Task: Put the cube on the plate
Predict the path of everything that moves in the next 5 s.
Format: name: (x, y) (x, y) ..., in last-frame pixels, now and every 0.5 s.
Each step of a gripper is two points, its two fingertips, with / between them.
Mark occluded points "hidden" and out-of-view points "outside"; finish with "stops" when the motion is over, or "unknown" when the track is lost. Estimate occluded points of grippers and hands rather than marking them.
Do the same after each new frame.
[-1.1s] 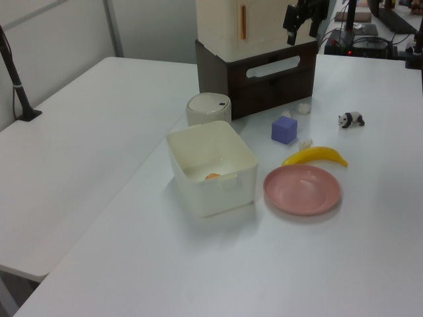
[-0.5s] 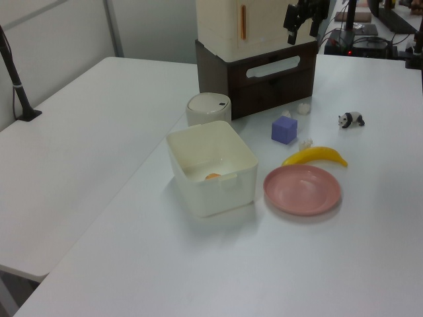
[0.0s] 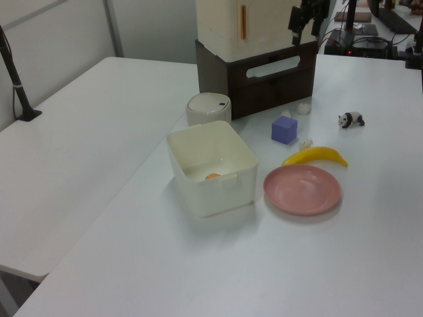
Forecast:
gripper: (315, 36)/(297, 45) (328, 43)/(313, 56) (332, 55)/(322, 68) (314, 72)/(302, 85) (299, 95)/(286, 108) (287, 114)/(274, 128) (287, 123)/(275, 138) (284, 114)/(271, 128) (287, 111)/(273, 125) (291, 119)/(277, 133) (291, 123)/(279, 135)

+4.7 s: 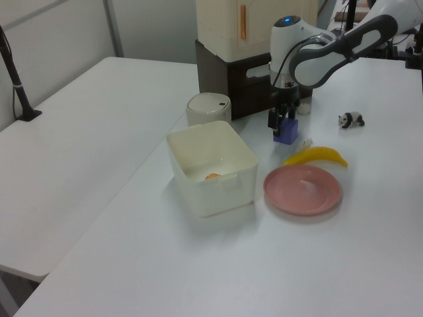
purple cube: (286, 131) (286, 131) (298, 122) (316, 127) (320, 151) (313, 157) (323, 178) stops
gripper: (292, 121)/(278, 135) (290, 126)/(281, 134) (302, 115)/(293, 123) (318, 122)/(311, 133) (322, 145)/(314, 157) (316, 146)/(303, 159) (317, 141)/(298, 160) (310, 117)/(290, 134) (323, 48)/(304, 58) (339, 25)/(324, 35) (342, 20)/(329, 29)

